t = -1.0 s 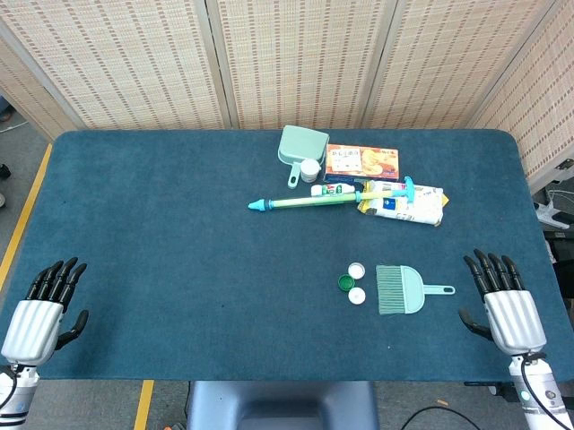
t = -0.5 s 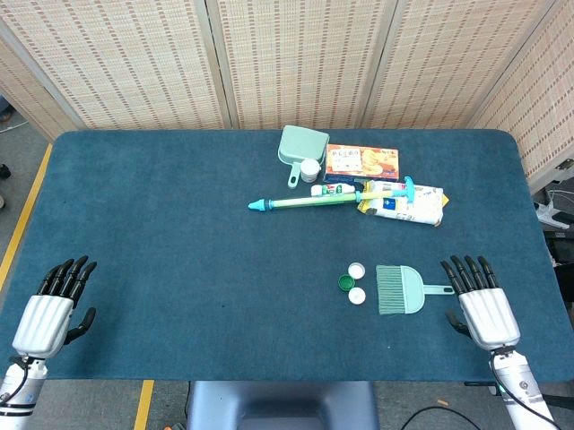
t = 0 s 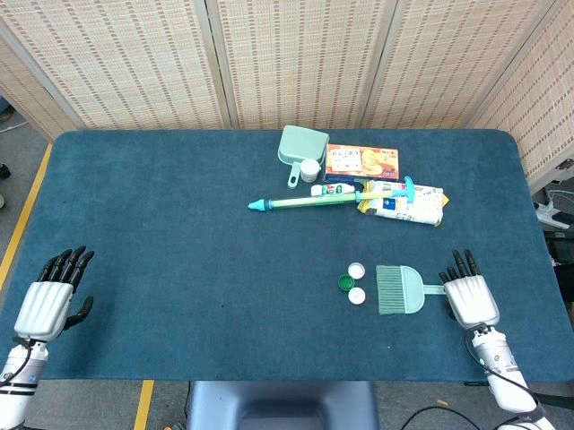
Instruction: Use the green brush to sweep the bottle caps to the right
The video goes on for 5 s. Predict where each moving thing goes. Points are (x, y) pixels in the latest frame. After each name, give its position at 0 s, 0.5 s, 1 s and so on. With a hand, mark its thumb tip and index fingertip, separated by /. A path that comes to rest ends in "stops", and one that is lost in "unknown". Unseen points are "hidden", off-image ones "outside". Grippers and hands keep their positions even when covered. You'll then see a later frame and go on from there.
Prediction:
green hand brush: (408, 289) (408, 289) (408, 290) (407, 289) (401, 285) (373, 277) (342, 278) (346, 273) (375, 264) (427, 258) (434, 259)
white bottle cap: (357, 296) (357, 296) (357, 296) (357, 296) (357, 296) hidden hidden hidden hidden (417, 295) (417, 295)
right robot hand: (448, 305)/(441, 273) (434, 300)/(427, 273) (433, 299)/(425, 274) (433, 297)/(424, 274) (429, 292)/(417, 269) (405, 276)/(383, 257) (369, 270)/(365, 257) (369, 268)/(369, 256) (396, 262)/(397, 250) (449, 257)/(451, 244) (462, 259)/(466, 246)

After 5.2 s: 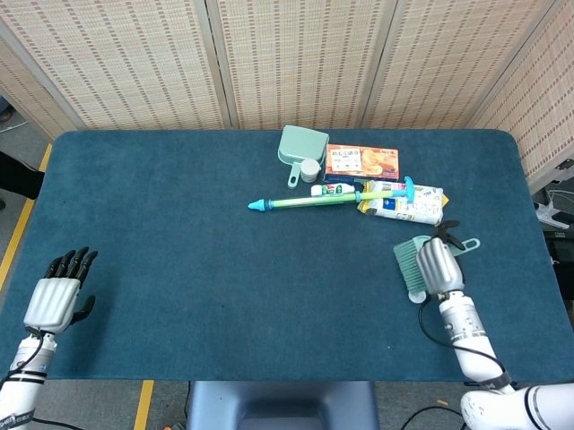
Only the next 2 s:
green hand brush: (428, 261) (416, 285) (449, 284) (446, 279) (392, 291)
white bottle cap: (417, 295) hidden hidden hidden (461, 277)
right robot hand: (459, 261)/(464, 248) (444, 279)/(448, 268) (474, 280)/(478, 269) (476, 278)/(465, 261) (418, 294)/(406, 272)

